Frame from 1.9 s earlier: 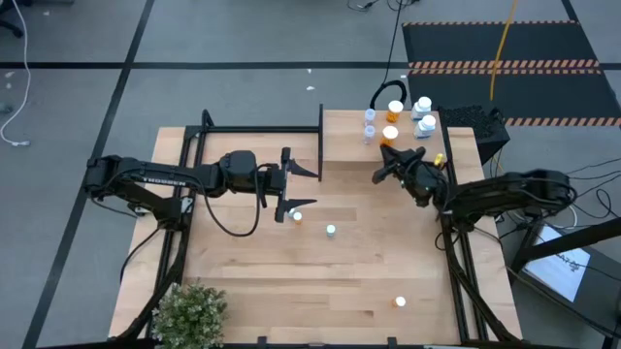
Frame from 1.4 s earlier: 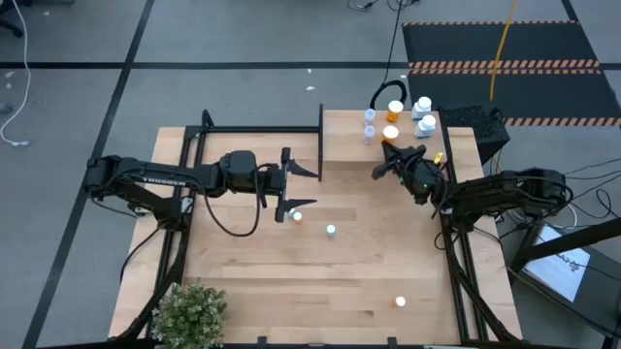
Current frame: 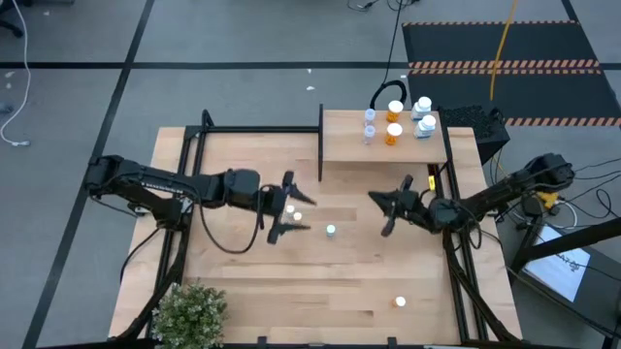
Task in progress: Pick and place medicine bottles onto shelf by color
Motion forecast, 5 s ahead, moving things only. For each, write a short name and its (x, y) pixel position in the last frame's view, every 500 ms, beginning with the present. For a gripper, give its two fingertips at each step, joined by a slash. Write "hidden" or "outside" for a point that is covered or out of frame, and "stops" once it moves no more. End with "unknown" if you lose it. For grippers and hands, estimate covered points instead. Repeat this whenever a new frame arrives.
robot's left gripper: (317, 205)/(312, 228) (315, 234)/(312, 257) (323, 224)/(325, 244) (325, 219)/(329, 238) (328, 218)/(333, 236) (329, 217)/(333, 235) (330, 220)/(334, 238) (330, 217)/(334, 234) (329, 220)/(332, 233) stops
robot's right gripper: (368, 191)/(368, 191) (368, 210)/(368, 210) (367, 216)/(367, 215) stops

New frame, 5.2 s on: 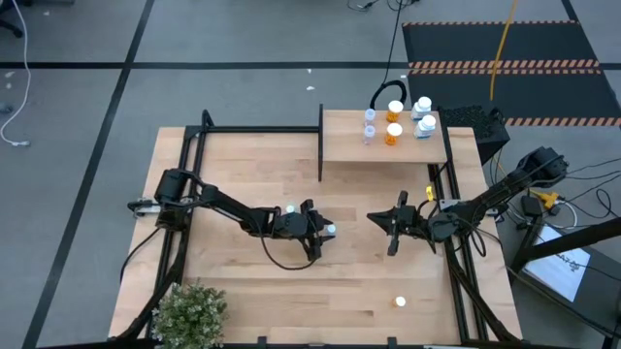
small teal bottle: (331, 232) (331, 232) (331, 232) (330, 228) (326, 211) (324, 193) (327, 162) (330, 128) (338, 112) (349, 106) (350, 109)
robot's left gripper: (332, 223)/(335, 236) (332, 225)/(334, 234) (332, 224)/(334, 233) (333, 224)/(334, 232) (333, 214)/(334, 222) (324, 187)/(326, 195) (331, 156)/(333, 165) (327, 116)/(330, 125) (344, 96)/(347, 104) (352, 97)/(355, 104) (347, 102)/(351, 108)
robot's right gripper: (367, 216)/(367, 215) (367, 216)/(367, 215) (367, 216)/(367, 216) (367, 216)/(367, 216) (367, 216)/(367, 216) (367, 216)/(367, 216) (367, 216)/(367, 216) (367, 210)/(367, 210) (365, 198)/(365, 198) stops

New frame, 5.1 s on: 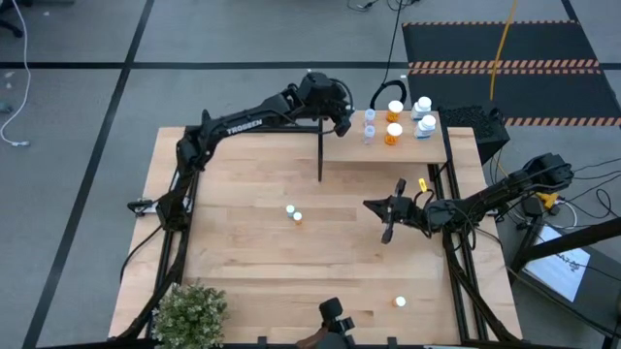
robot's left gripper: (348, 105)/(352, 111) (348, 107)/(352, 113) (349, 108)/(353, 114) (350, 110)/(354, 116) (349, 110)/(355, 119) (348, 104)/(357, 117) (336, 122)/(341, 137) (306, 174)/(310, 189) (288, 193)/(291, 209) (286, 201)/(288, 219) (288, 201)/(290, 217)

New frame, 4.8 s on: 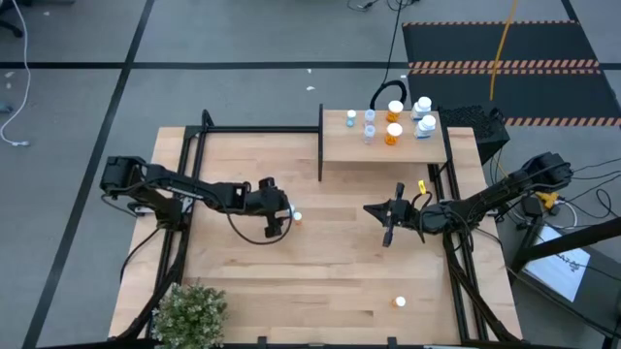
small teal bottle: (290, 212) (290, 212) (290, 212) (290, 212) (291, 209) (298, 203) (309, 187) (312, 169) (316, 151) (322, 135) (336, 129)
robot's left gripper: (286, 201)/(288, 217) (290, 202)/(292, 216) (291, 203)/(292, 214) (291, 204)/(292, 212) (292, 204)/(292, 211) (298, 198)/(298, 206) (308, 183)/(309, 191) (314, 160)/(315, 169) (315, 140)/(317, 149) (319, 128)/(321, 137) (324, 113)/(326, 122)

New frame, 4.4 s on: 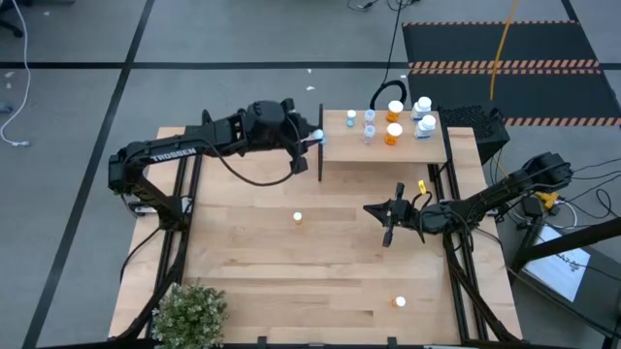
small teal bottle: (319, 137) (333, 130) (347, 124) (351, 123) (349, 126) (351, 130) (353, 135) (352, 133) (350, 132) (348, 127) (350, 133)
robot's left gripper: (319, 131)/(321, 140) (321, 115)/(323, 124) (348, 113)/(349, 122) (347, 116)/(349, 124) (348, 123)/(350, 131) (349, 123)/(350, 131) (351, 127)/(352, 134) (349, 128)/(350, 136) (349, 124)/(351, 135) (347, 116)/(350, 130) (339, 131)/(340, 140)

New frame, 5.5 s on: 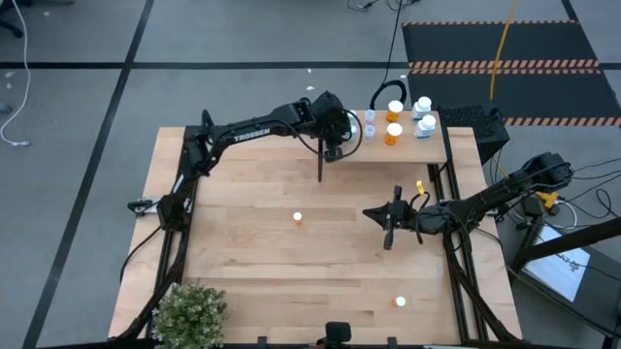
small orange bottle: (398, 302) (398, 302) (398, 302) (398, 302) (398, 302) (398, 302) (398, 302) (397, 302) (386, 292) (376, 281) (361, 251)
robot's left gripper: (343, 135)/(344, 140) (334, 138)/(335, 144) (331, 186)/(330, 193) (324, 230)/(323, 236) (331, 254)/(329, 261) (330, 269)/(329, 276) (331, 270)/(330, 277) (332, 270)/(330, 276) (333, 270)/(331, 277) (337, 258)/(335, 272) (348, 243)/(347, 262)
robot's right gripper: (363, 212)/(363, 212) (363, 212)/(363, 212) (362, 221)/(362, 221) (370, 263)/(370, 257) (390, 308)/(391, 299) (399, 311)/(403, 294) (399, 309)/(402, 294) (400, 308)/(402, 300) (397, 309)/(398, 302) (379, 292)/(381, 284) (362, 255)/(363, 247)

